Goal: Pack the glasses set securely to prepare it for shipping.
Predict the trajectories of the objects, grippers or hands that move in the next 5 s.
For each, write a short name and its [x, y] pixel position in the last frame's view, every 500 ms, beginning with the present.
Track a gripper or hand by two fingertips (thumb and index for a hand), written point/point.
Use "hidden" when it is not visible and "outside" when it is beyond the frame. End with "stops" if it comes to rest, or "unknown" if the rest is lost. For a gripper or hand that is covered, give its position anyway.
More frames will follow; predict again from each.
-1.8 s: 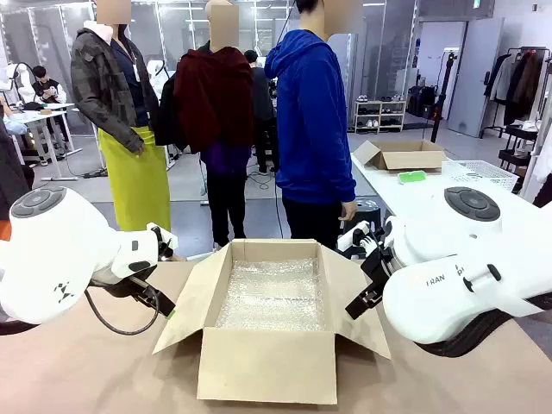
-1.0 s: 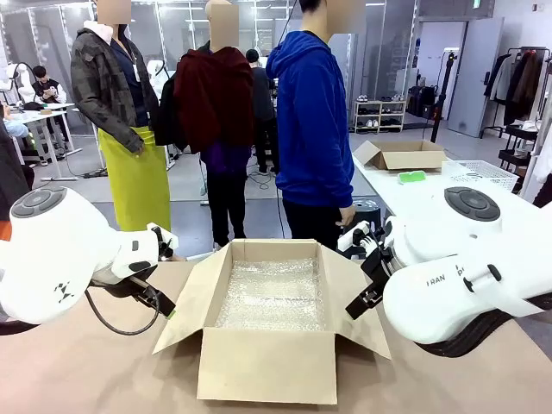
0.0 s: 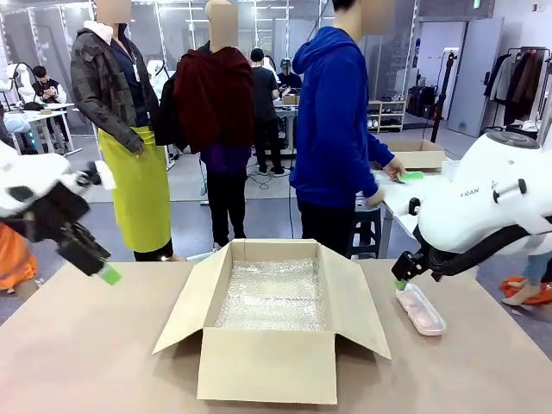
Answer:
pink glasses case: [420, 309] [420, 309] [420, 309] [420, 309] [420, 309] [420, 310] [420, 296] [411, 260] [349, 239] [285, 244] [279, 262]
green glasses case: [411, 176] [405, 163] [398, 151] [405, 152] [390, 155] [378, 156] [382, 153] hidden hidden hidden hidden
hand on the left: [382, 199]/[373, 206] outside outside [412, 134]/[409, 141] [403, 139]/[399, 147] [397, 144]/[394, 152] [400, 139]/[399, 147] [397, 153]/[392, 164] outside outside outside
hand on the right: [395, 179]/[405, 174] [390, 166]/[398, 166] [386, 154]/[391, 158] [387, 152]/[393, 160] [371, 154]/[378, 162] [358, 156]/[366, 163] [362, 154]/[371, 162] [369, 156]/[378, 162] outside outside outside
robot's left gripper: [120, 282]/[111, 260] [82, 267]/[80, 248] [85, 271]/[82, 251] stops
robot's right gripper: [434, 281]/[399, 287] [440, 293]/[405, 296] [440, 292]/[406, 295] [443, 301]/[409, 303] [435, 310]/[401, 311] [426, 314]/[403, 315] [427, 311]/[404, 312] [416, 263]/[395, 268] [344, 238]/[333, 250] [283, 244]/[278, 257] [272, 272]/[268, 285]

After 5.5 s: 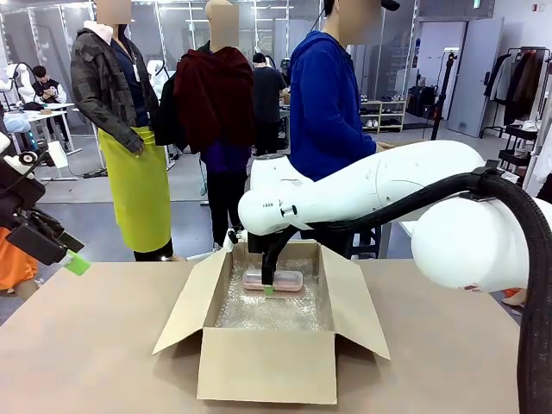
hand on the left: [392, 146]/[396, 151] outside outside outside outside [377, 171]/[378, 188] [375, 170]/[377, 188] [375, 170]/[378, 189] [381, 171]/[382, 189] stops
robot's right gripper: [271, 275]/[267, 293] [269, 266]/[266, 286] [270, 261]/[267, 281] [271, 262]/[267, 283] [271, 262]/[267, 282] [277, 242]/[271, 261] [322, 237]/[308, 253] [397, 257]/[371, 272] [486, 273]/[445, 280] [493, 275]/[451, 280] [493, 276]/[451, 281]

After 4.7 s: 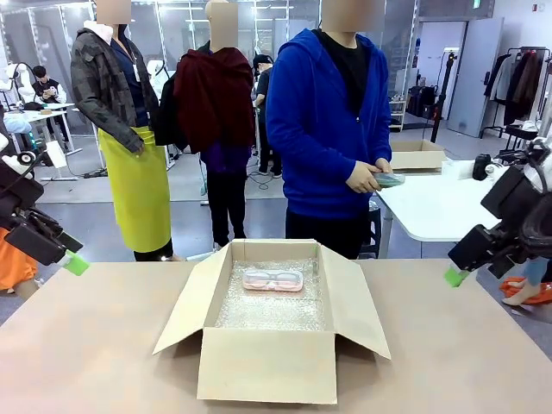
green glasses case: [385, 179] [385, 180] [385, 180] [385, 180] [387, 180] [387, 179] [387, 179] [388, 178] [389, 178] [395, 177] [401, 173]
hand on the left: [380, 171]/[381, 190] [381, 171]/[381, 190] [381, 172]/[381, 190] [382, 172]/[382, 190] [382, 171]/[382, 190] [383, 171]/[383, 189] [383, 170]/[383, 189] [383, 170]/[383, 189] [384, 169]/[385, 188] [388, 169]/[390, 187] [394, 166]/[399, 183]
hand on the right: [385, 171]/[392, 177] [385, 171]/[392, 177] [385, 171]/[392, 177] [385, 171]/[392, 177] [387, 171]/[394, 177] [387, 171]/[394, 177] [387, 170]/[394, 176] [388, 170]/[395, 176] [389, 169]/[396, 175] [392, 169]/[398, 175] [398, 164]/[403, 171]

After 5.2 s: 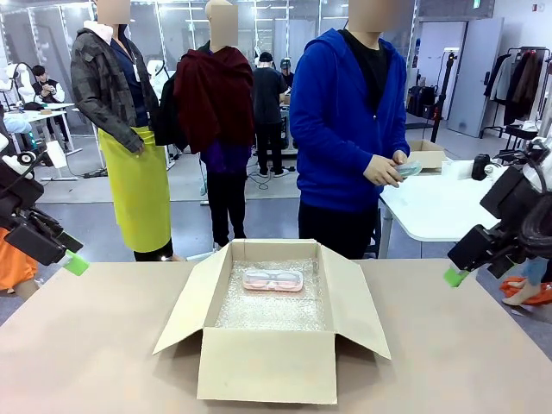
green glasses case: [403, 171] [402, 188] [405, 247] [420, 290] [431, 307] stops
hand on the left: [397, 165]/[403, 180] [397, 180]/[402, 198] [405, 232]/[397, 255] [421, 271]/[405, 297] [430, 285]/[409, 312] [403, 252]/[392, 270] [393, 218]/[390, 228] [413, 205]/[410, 214] [411, 207]/[406, 215] [409, 198]/[404, 206] [407, 181]/[402, 191]
hand on the right: [401, 161]/[405, 168] [395, 164]/[395, 173] [384, 173]/[377, 188] [383, 173]/[377, 189] [383, 172]/[378, 185] [392, 165]/[388, 178] [398, 160]/[396, 172] [395, 169]/[394, 180] [388, 180]/[389, 190] [381, 181]/[386, 191] outside
robot's right gripper: [493, 276]/[450, 281] [493, 276]/[450, 281] [493, 276]/[450, 281] [493, 276]/[450, 281] [493, 276]/[450, 281] [501, 265]/[457, 269] [495, 267]/[451, 268] [469, 279]/[430, 279] [457, 292]/[420, 292] [452, 302]/[416, 302] [450, 310]/[415, 309]

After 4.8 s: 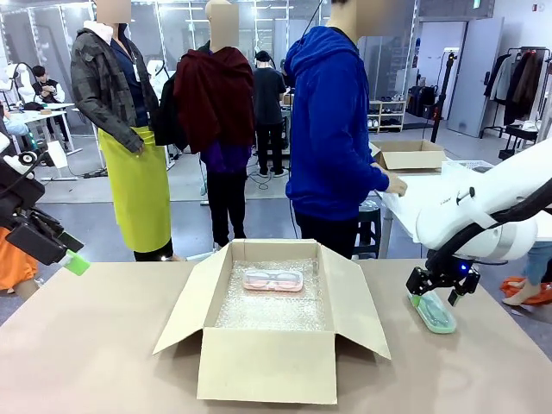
green glasses case: [431, 307] [433, 307] [436, 308] [438, 276] [407, 251] [334, 241] [283, 254] [273, 262] [271, 259] [268, 279] [267, 296]
hand on the left: [405, 186]/[401, 196] [408, 174]/[403, 183] [411, 161]/[405, 171] [405, 177]/[397, 191] [434, 178]/[430, 187] [455, 199]/[448, 208] [453, 200]/[447, 208] [441, 196]/[435, 204] [437, 187]/[430, 195] outside [386, 133]/[388, 140]
hand on the right: outside outside outside [390, 151]/[394, 158] outside [387, 173]/[395, 177] [387, 174]/[395, 178] outside outside outside outside
robot's right gripper: [451, 306]/[416, 305] [449, 315]/[415, 315] [442, 315]/[424, 315] [448, 288]/[424, 289] [423, 242]/[411, 252] [339, 241]/[334, 254] [281, 252]/[276, 267] [278, 260]/[273, 275] [277, 258]/[272, 273] [271, 277]/[267, 293] [271, 297]/[268, 312]

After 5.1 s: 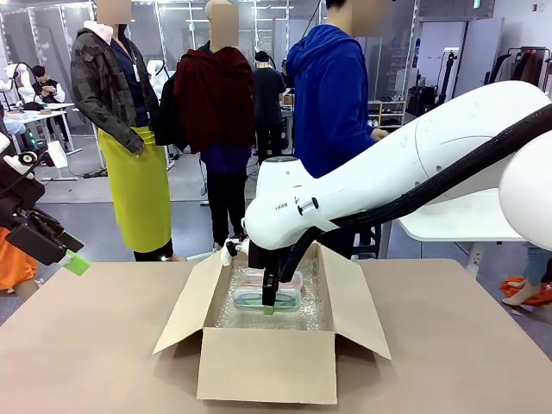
hand on the left: [386, 133]/[388, 140] outside [447, 95]/[455, 99] outside outside outside outside outside outside [415, 166]/[409, 176] [412, 166]/[407, 176]
robot's right gripper: [271, 298]/[267, 314] [272, 295]/[267, 315] [271, 292]/[266, 314] [271, 293]/[266, 315] [271, 293]/[266, 315] [272, 287]/[267, 309] [316, 255]/[302, 273] [383, 260]/[362, 274] [420, 269]/[396, 284] [442, 257]/[415, 268] [441, 258]/[414, 268]

